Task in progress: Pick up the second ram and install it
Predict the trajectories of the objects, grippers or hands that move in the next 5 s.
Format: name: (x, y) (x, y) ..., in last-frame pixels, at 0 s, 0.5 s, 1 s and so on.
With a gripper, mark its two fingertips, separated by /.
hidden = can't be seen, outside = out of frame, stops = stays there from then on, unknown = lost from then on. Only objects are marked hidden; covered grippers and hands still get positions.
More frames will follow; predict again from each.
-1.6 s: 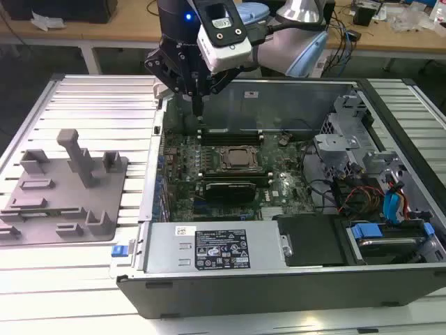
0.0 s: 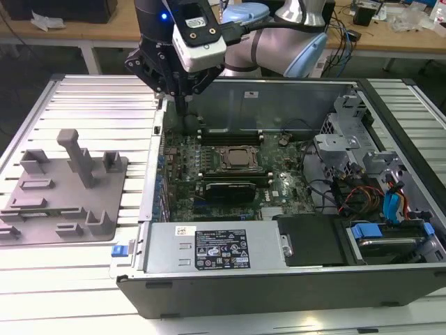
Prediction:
gripper: (179, 124)/(179, 124) (167, 124)/(167, 124) (157, 124)/(157, 124) (146, 124)/(146, 124) (135, 124)/(135, 124) (121, 125)/(121, 125) (111, 125)/(111, 125) (99, 125)/(99, 125) (87, 125)/(87, 125) (78, 125)/(78, 125) (64, 126)/(64, 126)

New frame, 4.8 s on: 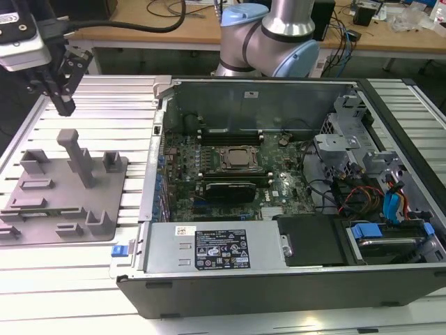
gripper: (70, 125)/(70, 125) (58, 126)/(58, 126) (40, 126)/(40, 126) (25, 128)/(25, 128) (18, 130)/(18, 130) (18, 135)/(18, 135) (17, 143)/(17, 143) (15, 148)/(15, 148) (13, 153)/(13, 153) (15, 160)/(15, 160) (17, 166)/(17, 166)

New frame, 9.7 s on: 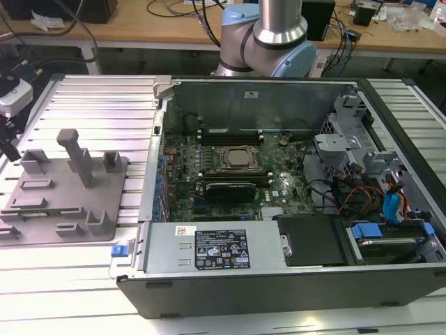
gripper: (14, 170)/(14, 170) (14, 171)/(14, 171) (13, 171)/(13, 171) (12, 172)/(12, 172) (12, 173)/(12, 173) (12, 174)/(12, 174) (12, 175)/(12, 175) (14, 179)/(14, 179) (18, 186)/(18, 186) (22, 191)/(22, 191) (22, 197)/(22, 197)

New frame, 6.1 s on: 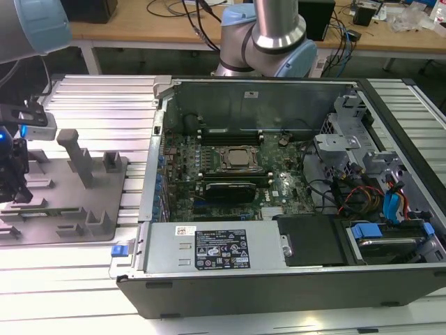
gripper: (24, 212)/(24, 212) (28, 216)/(28, 216) (29, 216)/(29, 217) (31, 214)/(28, 220) (31, 217)/(29, 223) (32, 220)/(30, 225) stops

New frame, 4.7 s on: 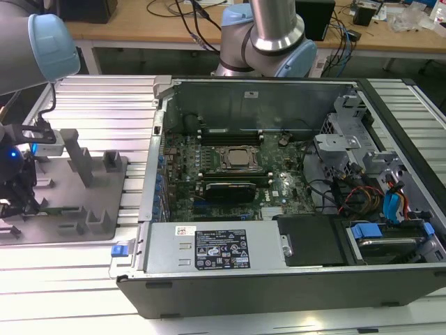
green RAM stick: (42, 211) (40, 210) (38, 207) (32, 199) (28, 193) (23, 187) (16, 176) (9, 165) (4, 155) (1, 145) (0, 138)
gripper: (32, 223)/(32, 223) (32, 223)/(32, 223) (27, 217)/(27, 217) (21, 211)/(21, 211) (17, 205)/(17, 205) (10, 197)/(10, 197) (1, 186)/(1, 186) outside outside outside outside

